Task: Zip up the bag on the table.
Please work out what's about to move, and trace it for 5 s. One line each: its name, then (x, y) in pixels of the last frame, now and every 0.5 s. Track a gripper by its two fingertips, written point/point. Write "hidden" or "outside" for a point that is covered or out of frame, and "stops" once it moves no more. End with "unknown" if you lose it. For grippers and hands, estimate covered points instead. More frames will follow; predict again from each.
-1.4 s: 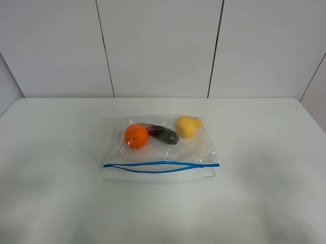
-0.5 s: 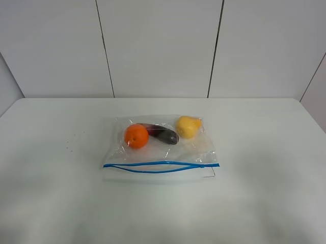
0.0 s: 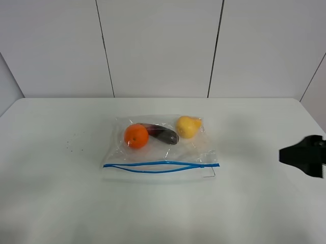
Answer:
clear zip bag with blue zipper holding produce: (161, 143) (161, 143) (161, 143) (161, 143) (161, 143) (161, 143) (160, 142) (160, 142) (160, 142) (163, 137) (167, 129)
right gripper: (280, 153)/(281, 160) (252, 150)/(257, 159) (225, 147)/(233, 159) (202, 144)/(211, 157) (196, 144)/(205, 156) (198, 148)/(205, 157) (201, 151)/(205, 157) (202, 153)/(204, 157) (202, 154)/(204, 157) (203, 146)/(205, 149) (205, 132)/(207, 136)

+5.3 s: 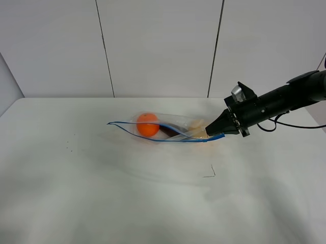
left gripper: outside outside outside outside (179, 105)/(179, 139) (198, 119)/(196, 147) (199, 118)/(198, 143) (199, 120)/(198, 141) (199, 122)/(199, 139) (199, 124)/(199, 138) (199, 127)/(199, 136)
right gripper: (206, 131)/(208, 135) (206, 131)/(208, 135) (206, 131)/(208, 135) (205, 127)/(207, 130) (204, 124)/(205, 127) stops

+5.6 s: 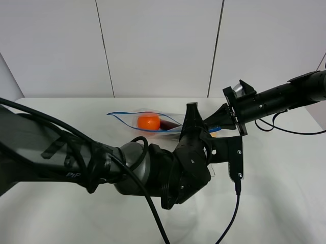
left gripper: (200, 130)/(200, 133) (202, 131)/(202, 133) (201, 130)/(201, 132) (199, 129)/(199, 132) (197, 128)/(197, 131) (192, 127)/(192, 130) (173, 123)/(173, 126) (152, 122)/(152, 125) (136, 120)/(136, 123) (125, 118)/(125, 121) (120, 117)/(120, 120)

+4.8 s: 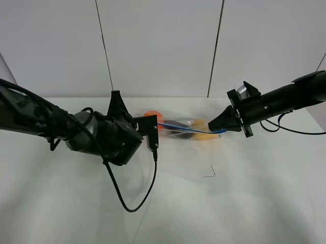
left gripper: (122, 118)/(122, 120) (117, 117)/(117, 119) (116, 116)/(116, 121) (114, 112)/(116, 126) (112, 110)/(115, 129) (108, 108)/(115, 134) (89, 107)/(105, 134) (30, 109)/(62, 126) (4, 115)/(30, 129) (3, 122)/(21, 130) (9, 157)/(23, 162)

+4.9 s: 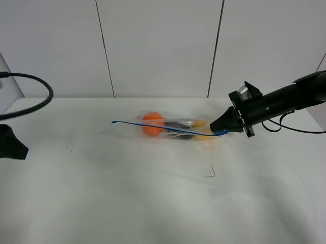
clear zip bag with blue zipper holding produce: (172, 126) (172, 126) (172, 126) (172, 126) (172, 126) (172, 126) (172, 126) (172, 126) (172, 128) (171, 132) (171, 147)
left gripper: (11, 146)/(27, 155) (2, 187)/(13, 183) outside outside outside outside outside outside outside outside outside
right gripper: (210, 127)/(212, 131) (210, 127)/(212, 131) (210, 127)/(212, 130) (210, 127)/(212, 130) (210, 126)/(212, 130) (210, 126)/(212, 130) (210, 126)/(211, 130) (209, 125)/(212, 130) (205, 119)/(216, 134) (207, 121)/(223, 137) (217, 126)/(238, 139)

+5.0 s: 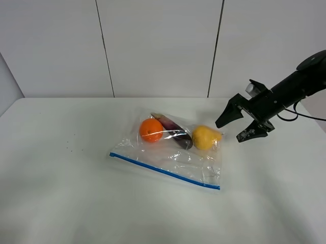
right gripper: (217, 126)/(238, 139) (244, 129)/(274, 136) (275, 130)/(313, 129) (271, 127)/(310, 128) (267, 124)/(307, 124) (287, 137)/(317, 136) (312, 175)/(324, 178) outside outside outside outside

